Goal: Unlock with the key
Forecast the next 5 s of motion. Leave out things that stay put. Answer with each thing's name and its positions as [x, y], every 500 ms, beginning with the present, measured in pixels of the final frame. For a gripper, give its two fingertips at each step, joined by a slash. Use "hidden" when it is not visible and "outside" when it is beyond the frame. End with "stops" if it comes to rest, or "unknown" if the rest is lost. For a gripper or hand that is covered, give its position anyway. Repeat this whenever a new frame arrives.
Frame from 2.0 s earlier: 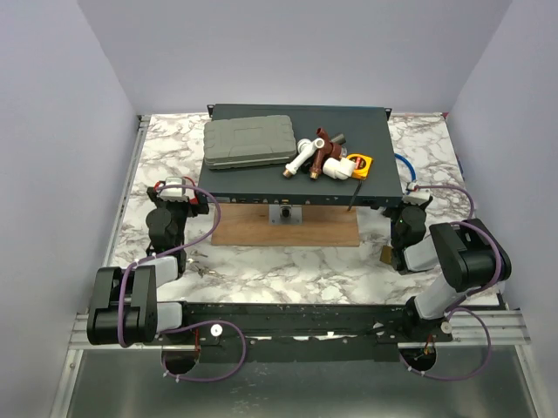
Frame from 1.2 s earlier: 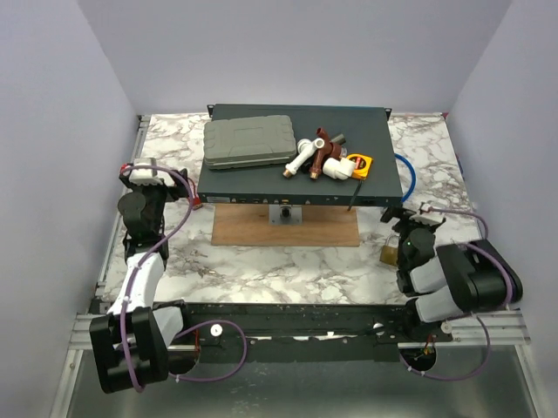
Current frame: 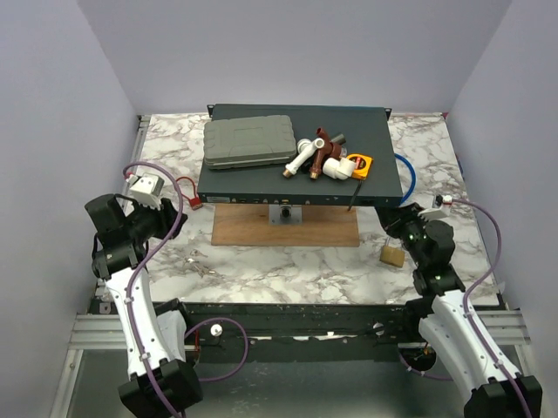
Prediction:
dark rack unit on wooden stand: [296, 172] [296, 172] [296, 172] [296, 172] [296, 172] [296, 172] [296, 172] [296, 171] [296, 169] [296, 164] [295, 159]
robot's left gripper: [176, 211]/[186, 214] [187, 219]/[188, 219] [194, 236]/[194, 237] [201, 252]/[201, 252] [216, 264]/[217, 265] [224, 258]/[224, 259] [226, 254]/[226, 254] [227, 247]/[227, 247] [226, 244]/[226, 244] [226, 236]/[226, 236] [225, 227]/[225, 228]
robot's right gripper: [378, 206]/[379, 207] [359, 239]/[359, 240] [337, 258]/[337, 258] [324, 246]/[324, 246] [308, 245]/[309, 245] [311, 245]/[311, 245] [327, 245]/[327, 245] [332, 245]/[333, 246] [330, 243]/[330, 243] [328, 239]/[328, 239] [327, 235]/[327, 235]

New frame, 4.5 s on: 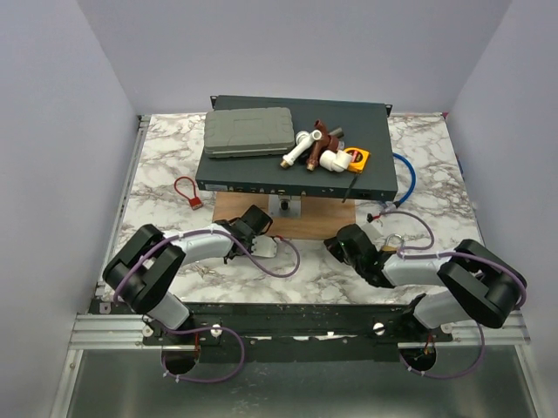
dark rack unit on wooden stand: [296, 165] [295, 160] [295, 155] [295, 152] [295, 152] [295, 152] [295, 152] [295, 152] [296, 146] stops
robot's left gripper: [226, 236]/[226, 237] [225, 227]/[225, 228] [225, 223]/[225, 224] [225, 218]/[225, 219] [231, 215]/[231, 216] [237, 218]/[237, 219] [245, 227]/[245, 227] [246, 221]/[246, 221] [247, 211]/[247, 211] stops
robot's right gripper: [328, 239]/[328, 239] [327, 235]/[327, 235] [325, 234]/[325, 235] [324, 231]/[325, 231] [333, 232]/[334, 233] [333, 234]/[333, 234] [334, 235]/[334, 235] [333, 233]/[334, 233] [333, 225]/[334, 225] stops

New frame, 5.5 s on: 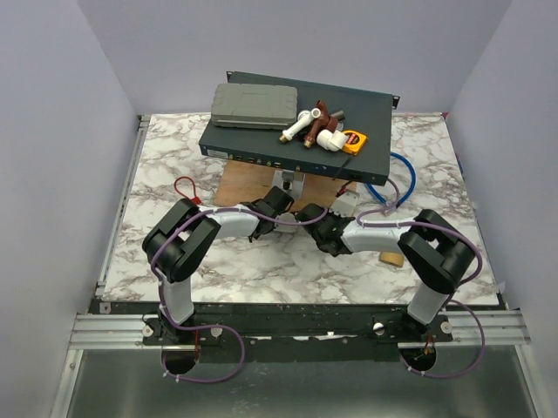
dark rack unit on wooden stand: [296, 143] [296, 143] [299, 138] [301, 135] [301, 135] [303, 132] [308, 123] [310, 120] stops
robot's left gripper: [247, 212]/[247, 213] [248, 213]/[248, 213] [248, 212]/[248, 213] [256, 210]/[256, 210] [255, 209]/[255, 210] [254, 208]/[254, 209] [252, 180]/[252, 180] [252, 179]/[252, 180] [246, 178]/[246, 179] [220, 207]/[221, 208] [211, 217]/[211, 218]
robot's right gripper: [333, 228]/[333, 228] [333, 228]/[333, 228] [334, 226]/[334, 226] [343, 212]/[343, 212] [341, 211]/[341, 211] [339, 212]/[339, 212] [323, 207]/[323, 207] [320, 204]/[320, 204] [318, 222]/[318, 222] [340, 209]/[340, 209] [349, 201]/[350, 201]

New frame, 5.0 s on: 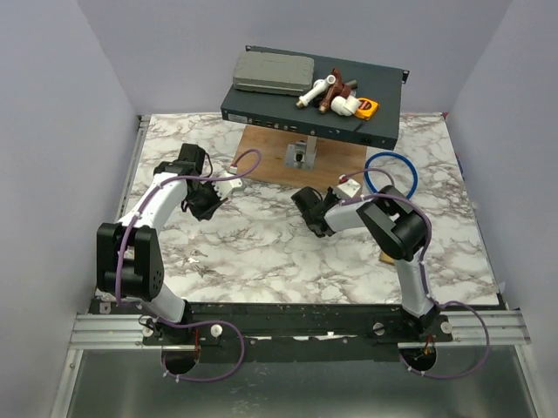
shiny silver keys: [197, 253] [197, 253] [197, 253] [197, 253] [197, 253] [197, 253] hidden hidden hidden [237, 253] hidden
robot's left gripper: [211, 217]/[211, 218] [209, 217]/[211, 221] [183, 212]/[201, 231] [177, 231]/[193, 248] [176, 237]/[188, 248] [149, 239]/[164, 251] [137, 233]/[155, 240] [138, 234]/[156, 241] [138, 235]/[157, 242] [141, 235]/[158, 243] [144, 234]/[161, 243]
robot's right gripper: [349, 201]/[349, 202] [349, 200]/[349, 200] [297, 226]/[313, 228] [301, 239]/[328, 238] [314, 221]/[337, 221] [218, 239]/[242, 223] [183, 261]/[202, 239] [182, 260]/[196, 243] [209, 254]/[213, 249] [254, 252]/[259, 249] [237, 247]/[256, 233]

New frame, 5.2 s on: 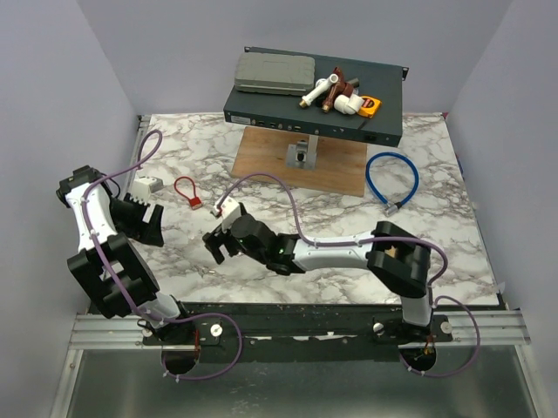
dull metal keys on ring: [205, 271] hidden hidden hidden hidden [247, 272] stops
robot's left gripper: [144, 234]/[163, 243] [143, 231]/[161, 240] [142, 230]/[160, 239] [143, 230]/[162, 239] [159, 227]/[176, 238] [167, 212]/[186, 223] [185, 188]/[201, 200] [191, 193]/[200, 202] [204, 202]/[207, 206] [193, 197]/[206, 209] [171, 178]/[181, 186]
robot's right gripper: [206, 246]/[227, 225] [197, 275]/[209, 253] [199, 273]/[204, 265] [222, 267]/[225, 264] [244, 274]/[257, 259] [219, 215]/[237, 204] [280, 212]/[298, 208] [358, 192]/[373, 199] [385, 190]/[400, 203] [384, 175]/[399, 188] [387, 180]/[400, 191]

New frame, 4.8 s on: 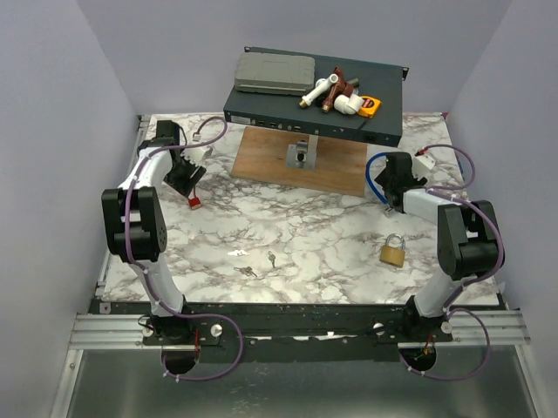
red cable padlock: [188, 192] [191, 194] [201, 207] [214, 212] stops
blue cable lock: [391, 183] [391, 183] [391, 183] [391, 183] [391, 186] [390, 201] [382, 210] stops
robot's left gripper: [174, 185]/[188, 195] [180, 183]/[186, 190] [193, 198]/[198, 207] [214, 203]/[218, 215] [235, 188]/[239, 200] [234, 188]/[239, 201] [230, 190]/[236, 203] [226, 192]/[233, 204] [230, 186]/[237, 199] [237, 181]/[242, 195] [249, 177]/[248, 191]
robot's right gripper: [387, 178]/[402, 191] [389, 183]/[398, 192] [399, 175]/[410, 187] [391, 184]/[403, 197] [378, 190]/[389, 201] [349, 205]/[360, 214] [350, 210]/[352, 212] [342, 204]/[342, 204] [347, 198]/[347, 199] stops

